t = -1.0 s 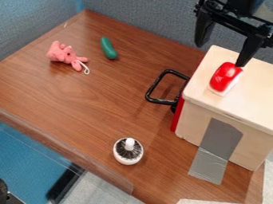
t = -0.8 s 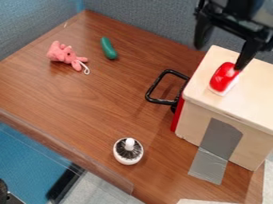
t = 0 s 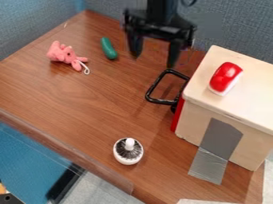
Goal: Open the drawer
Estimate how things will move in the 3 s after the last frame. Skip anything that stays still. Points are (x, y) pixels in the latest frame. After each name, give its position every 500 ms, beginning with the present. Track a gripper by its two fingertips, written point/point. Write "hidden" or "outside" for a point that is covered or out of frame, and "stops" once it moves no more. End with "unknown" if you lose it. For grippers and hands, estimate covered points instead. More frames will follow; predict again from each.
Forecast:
wooden drawer with red front: (215, 112) (215, 112) (215, 112) (199, 104) (186, 98) (177, 95) (170, 92)
black robot gripper: (135, 57)/(170, 68) (135, 74)/(165, 82) (134, 86)/(162, 94) (130, 84)/(144, 88) (124, 82)/(130, 84) (116, 79)/(123, 81) (109, 75)/(116, 78)

